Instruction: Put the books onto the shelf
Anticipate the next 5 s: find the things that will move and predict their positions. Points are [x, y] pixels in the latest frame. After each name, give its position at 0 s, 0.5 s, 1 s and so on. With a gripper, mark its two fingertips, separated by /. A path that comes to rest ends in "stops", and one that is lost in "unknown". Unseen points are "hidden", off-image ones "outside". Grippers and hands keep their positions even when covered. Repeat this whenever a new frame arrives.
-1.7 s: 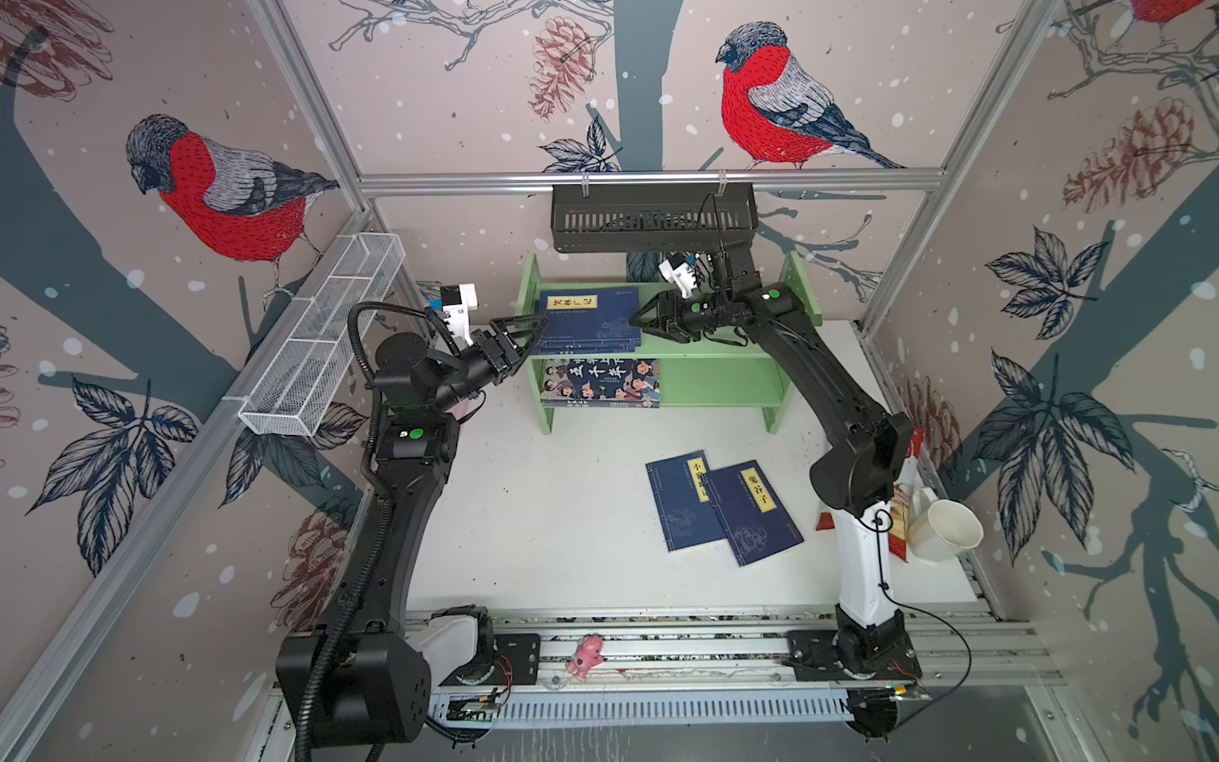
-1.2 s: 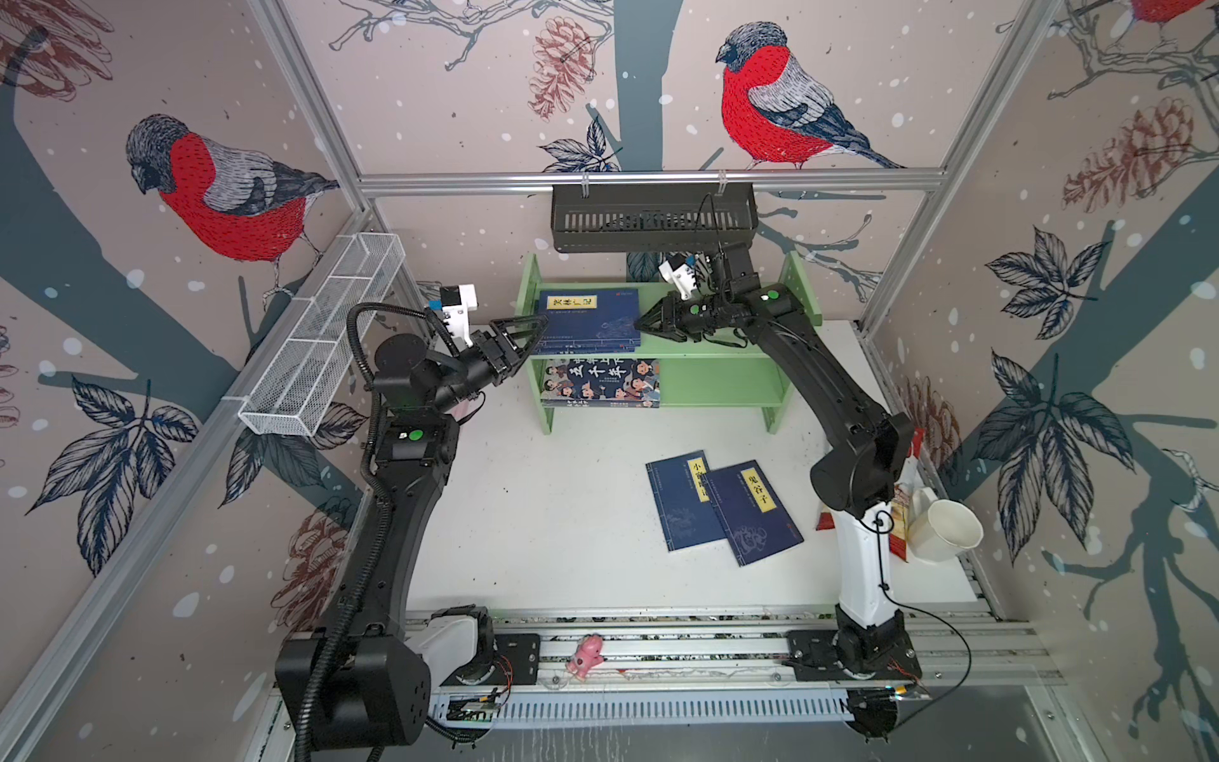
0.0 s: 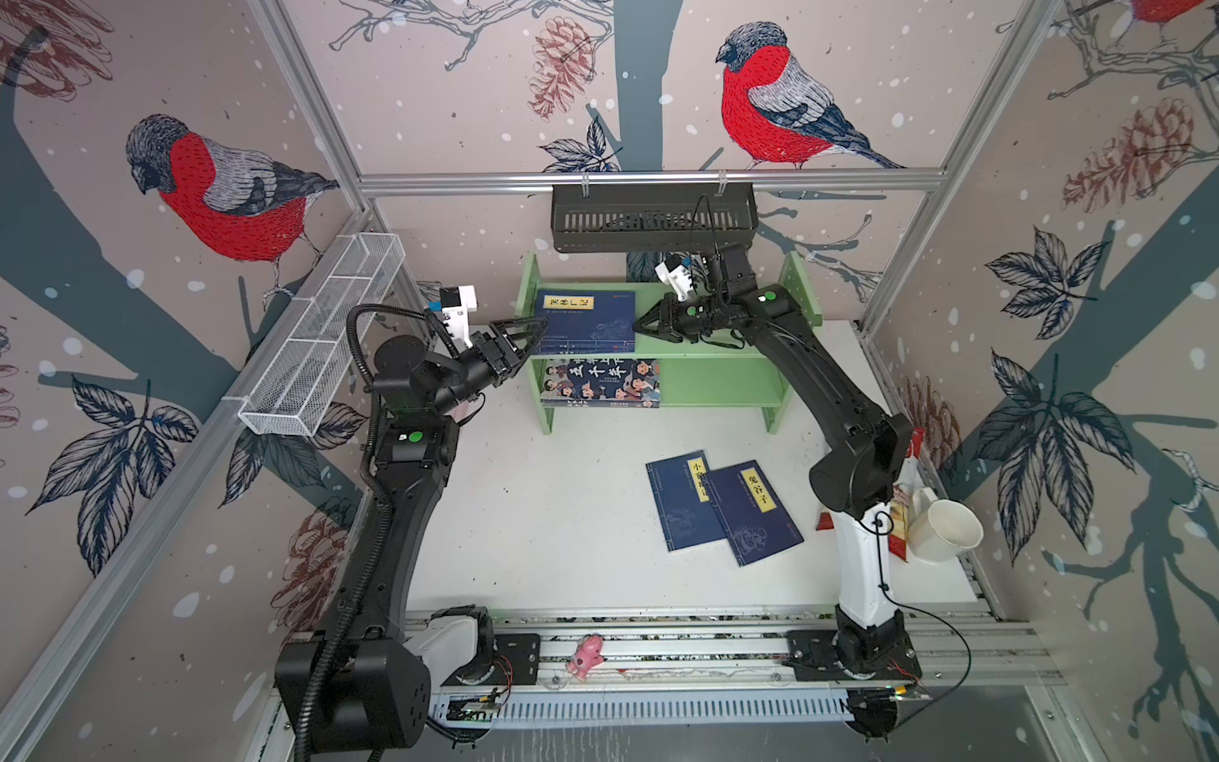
indigo book with yellow label: [752, 511] [752, 511] [752, 511] [752, 511] [752, 511] [752, 511] [747, 511] [733, 508] [720, 505] [706, 503] [689, 504]
robot's left gripper: [539, 332]/[546, 319] [534, 318]/[543, 308] [537, 379]/[557, 372] [572, 449]/[594, 443] [589, 468]/[610, 467] [591, 482]/[612, 481] [601, 491]/[621, 488] [623, 494]/[644, 498] [652, 498]/[671, 504] [659, 501]/[678, 503] [649, 503]/[671, 504]
robot's right gripper: [633, 326]/[634, 327] [646, 312]/[654, 314] [635, 411]/[654, 402] [698, 491]/[729, 494] [766, 466]/[793, 485] [764, 473]/[791, 491] [745, 486]/[772, 501] [710, 489]/[739, 498] [730, 485]/[752, 497] [724, 489]/[738, 494] [703, 493]/[715, 495]

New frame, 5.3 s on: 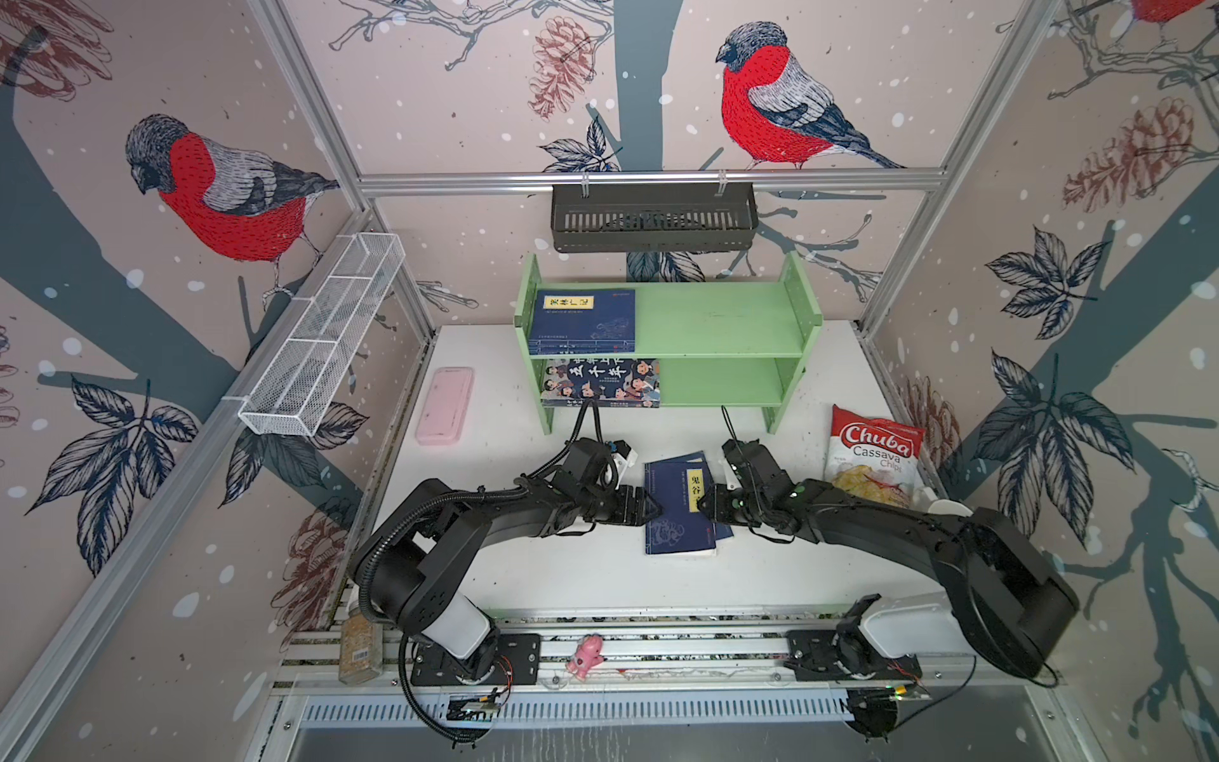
indigo book with yellow label: [680, 505] [673, 508] [671, 507] [672, 503] [677, 491] [677, 442] [640, 346] [592, 299] [590, 312] [591, 323] [620, 329]
robot's left gripper: [638, 511]/[663, 512] [645, 524]/[664, 522] [648, 515]/[659, 512] [651, 508]/[653, 507] [658, 501]/[661, 502] [664, 457]/[667, 460] [613, 352]/[615, 352] [579, 320]/[579, 318] [577, 335]/[576, 333] [577, 346]/[576, 344] [574, 352]/[572, 342]
robot's right gripper: [694, 498]/[706, 500] [686, 499]/[698, 500] [683, 501]/[694, 503] [679, 494]/[698, 498] [725, 462]/[746, 472] [746, 441]/[764, 452] [735, 422]/[747, 428] [645, 405]/[654, 399] [622, 379]/[626, 371] [622, 354]/[623, 352] [649, 349]/[649, 349]

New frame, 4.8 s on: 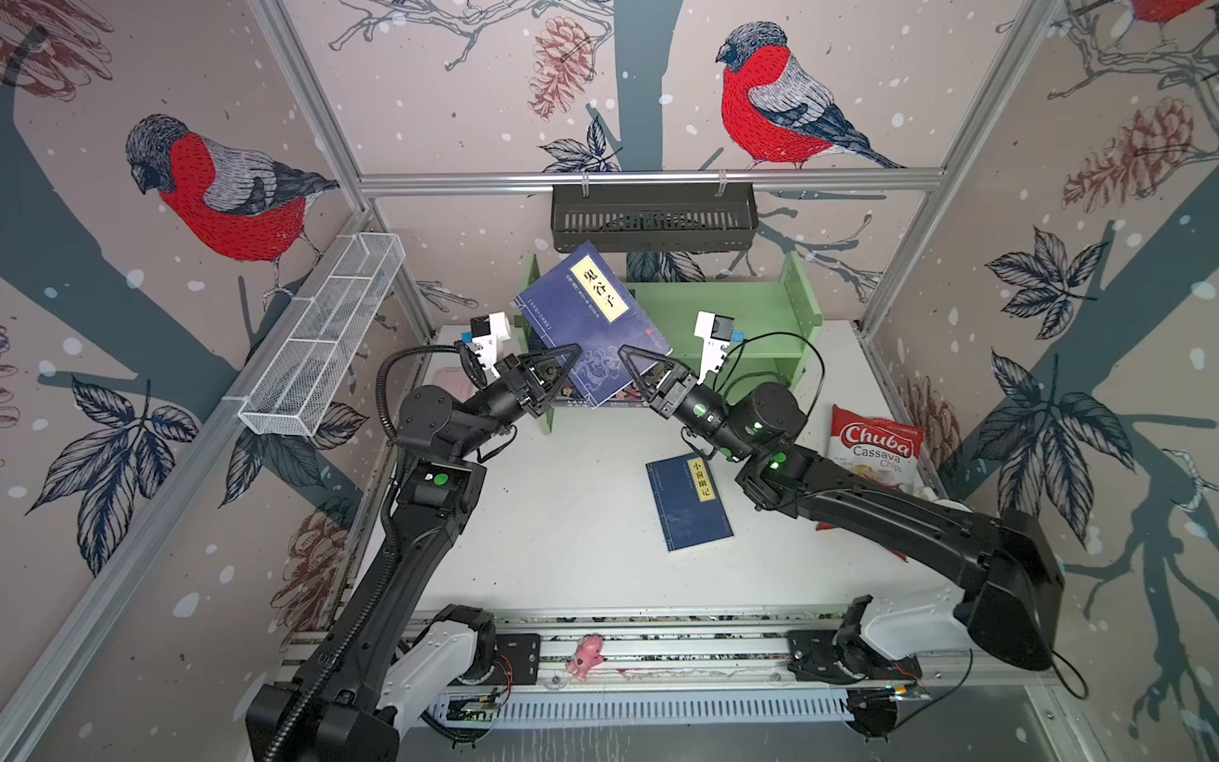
indigo book with yellow label: [592, 324] [661, 337] [665, 400] [644, 400] [638, 385] [630, 352] [630, 324] [621, 297] [602, 291] [587, 307] [587, 307]
robot's left gripper: [578, 350]/[577, 347] [569, 356]/[573, 355] [581, 368]/[582, 374] [586, 382]/[584, 386] [587, 374]/[586, 375] [579, 347]/[578, 347] [555, 333]/[555, 331] [498, 309]/[506, 304] [498, 294]/[502, 287] stops
robot's right gripper: [627, 355]/[627, 354] [694, 368]/[694, 367] [703, 420]/[703, 418] [686, 412]/[685, 411] [680, 403]/[677, 397] [682, 390]/[681, 388] [680, 361]/[680, 360] [668, 324]/[668, 324] [642, 310]/[642, 311] [624, 313]/[625, 314] [624, 315]/[625, 317]

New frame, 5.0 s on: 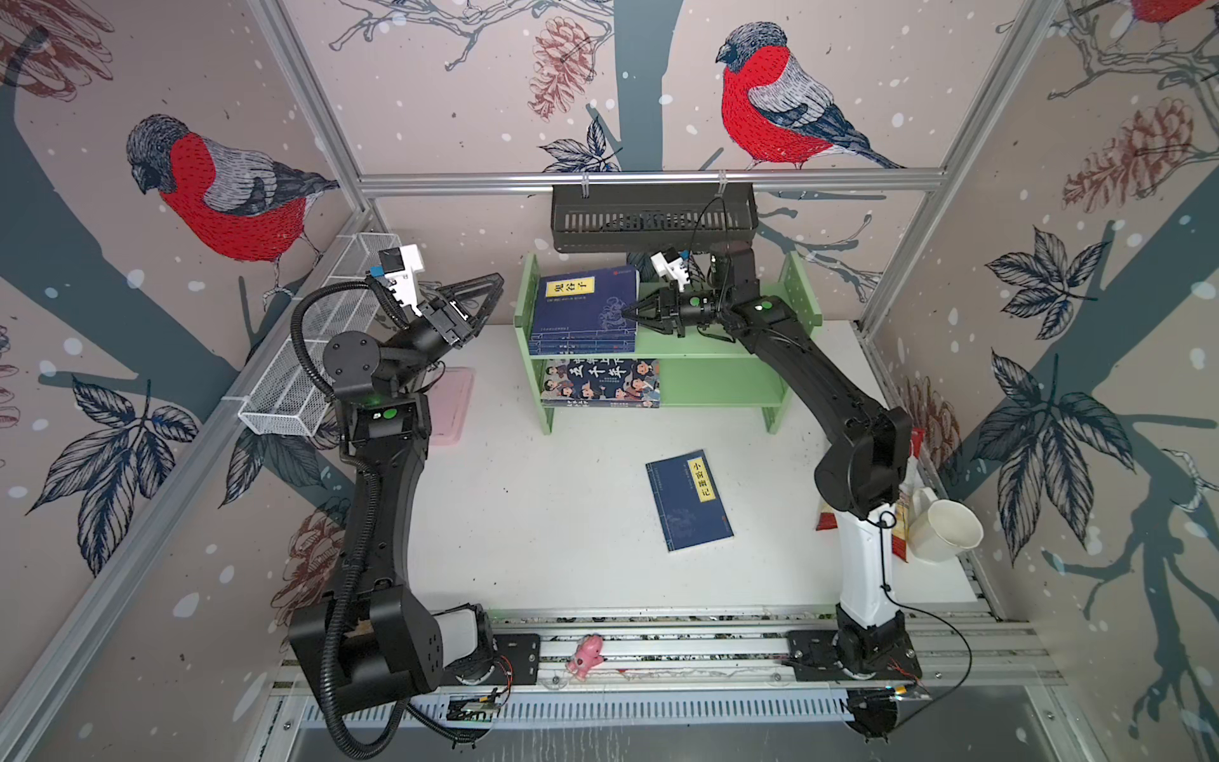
robot's left gripper: [499, 286]/[499, 278] [500, 289]/[499, 280] [500, 290]/[499, 281] [501, 291]/[498, 282] [501, 293]/[499, 284] [501, 293]/[498, 283] [501, 293]/[498, 283] [501, 293]/[498, 284] [502, 294]/[501, 286] [526, 350]/[538, 341] [548, 452]/[565, 432]
robot's right gripper: [624, 315]/[625, 317] [624, 319]/[625, 320] [625, 320]/[629, 326] [636, 316]/[642, 323] [638, 315]/[640, 317] [637, 316]/[638, 317] [635, 317]/[636, 317] [639, 318]/[642, 320] [647, 296]/[652, 299] [652, 393]/[667, 388] [698, 452]/[714, 456]

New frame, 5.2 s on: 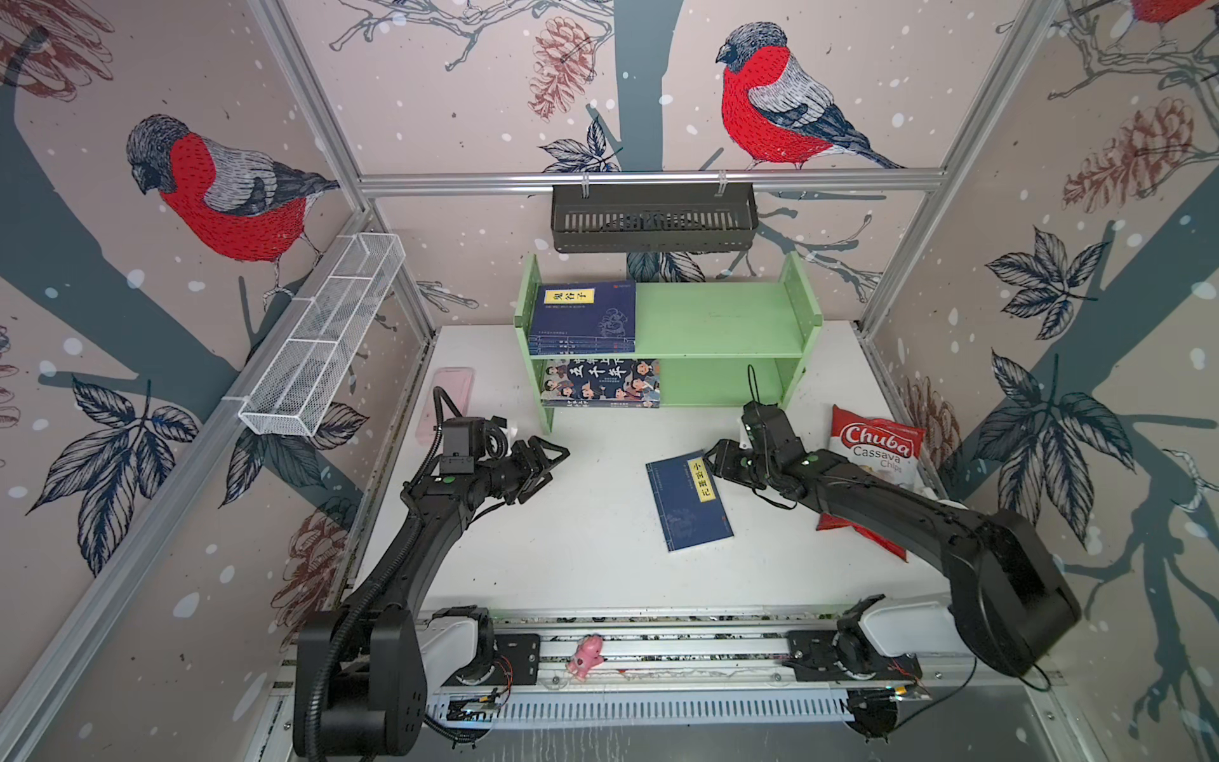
blue book with yellow label: [688, 499] [688, 499] [688, 499] [688, 499] [656, 504] [642, 501] [640, 506] [643, 504] [646, 500] [642, 499] [636, 497]
robot's left gripper: [552, 474]/[568, 453] [572, 481]/[590, 462] [589, 494]/[607, 477] [597, 507]/[617, 491] [607, 513]/[627, 499] [611, 513]/[630, 498] [609, 512]/[628, 497] [604, 508]/[623, 493] [607, 516]/[625, 501] [615, 515]/[630, 499] [626, 495]/[628, 493]
robot's right gripper: [703, 450]/[720, 457] [703, 442]/[719, 450] [701, 456]/[717, 463] [702, 472]/[720, 479] [669, 493]/[685, 497] [653, 489]/[668, 493] [658, 499]/[667, 502] [667, 498]/[668, 499] stops

